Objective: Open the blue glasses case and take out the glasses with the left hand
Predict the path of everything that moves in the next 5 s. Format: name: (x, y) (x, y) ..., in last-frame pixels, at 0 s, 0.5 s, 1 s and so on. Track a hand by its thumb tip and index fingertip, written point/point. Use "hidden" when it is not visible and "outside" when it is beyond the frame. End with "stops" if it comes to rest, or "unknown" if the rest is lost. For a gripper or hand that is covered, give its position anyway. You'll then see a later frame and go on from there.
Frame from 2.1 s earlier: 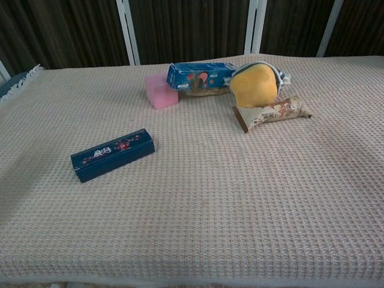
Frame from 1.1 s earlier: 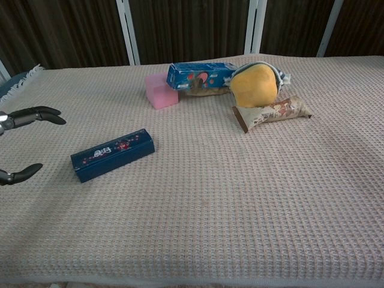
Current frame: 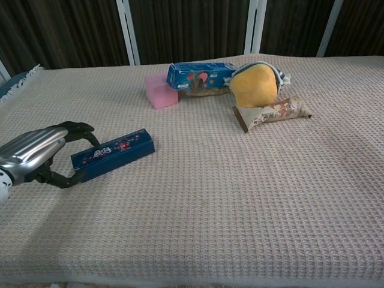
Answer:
blue glasses case: (113, 155) (113, 155) (113, 155) (113, 155) (112, 155) (110, 155) (108, 155) (107, 152) stops
left robot hand: (86, 172)/(98, 146) (85, 173)/(98, 148) (87, 172)/(97, 154) (87, 170)/(96, 154) (85, 168)/(95, 154) (82, 164)/(92, 153) (77, 159)/(85, 151) (77, 146)/(83, 139) (75, 130)/(79, 110) (70, 140)/(82, 120) (63, 164)/(87, 155)

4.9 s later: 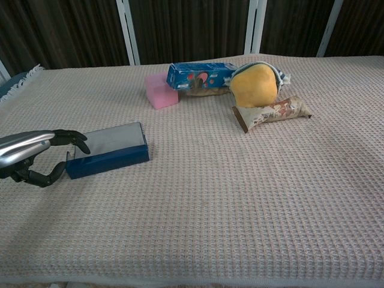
blue glasses case: (108, 150) (106, 152) (92, 171) (85, 188) (86, 194) (97, 198) (109, 195) (120, 186) (127, 175) stops
wire-framed glasses: hidden hidden hidden (102, 187) (107, 187) (116, 185) (123, 181) (130, 170) (136, 157) stops
left robot hand: (64, 163)/(89, 153) (56, 169)/(77, 162) (49, 190)/(72, 187) (48, 220)/(81, 212) (72, 228)/(106, 211) (97, 227)/(131, 203) (119, 213)/(150, 188) (133, 199)/(161, 174) (140, 179)/(165, 155) (135, 159)/(155, 136) (126, 145)/(142, 124)

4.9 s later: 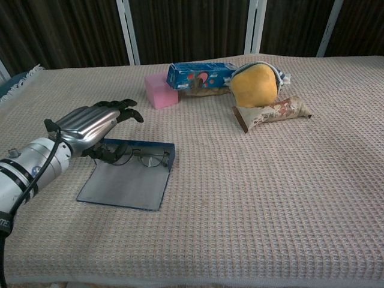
blue glasses case: (128, 173) (128, 173) (128, 173) (127, 176) (125, 177) (126, 170) (127, 157) (125, 143) (122, 138) (111, 131) (93, 131)
wire-framed glasses: (136, 156) (136, 156) (135, 156) (135, 159) (134, 160) (134, 152) (134, 140) (131, 135) (127, 162) (124, 178) (124, 178)
left robot hand: (125, 144)/(142, 121) (127, 149)/(140, 134) (128, 151)/(138, 143) (128, 150)/(137, 144) (128, 150)/(136, 145) (128, 142)/(137, 138) (128, 129)/(136, 123) (124, 115)/(132, 108) (119, 112)/(126, 105) (108, 107)/(114, 101) (89, 113)/(92, 103)

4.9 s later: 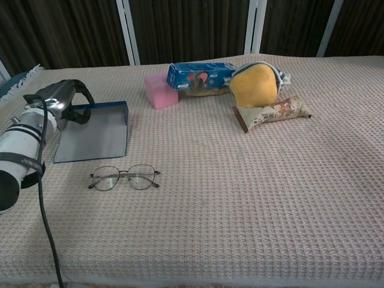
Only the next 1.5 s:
left robot hand: (88, 110)/(94, 106) (92, 123)/(85, 93) outside outside

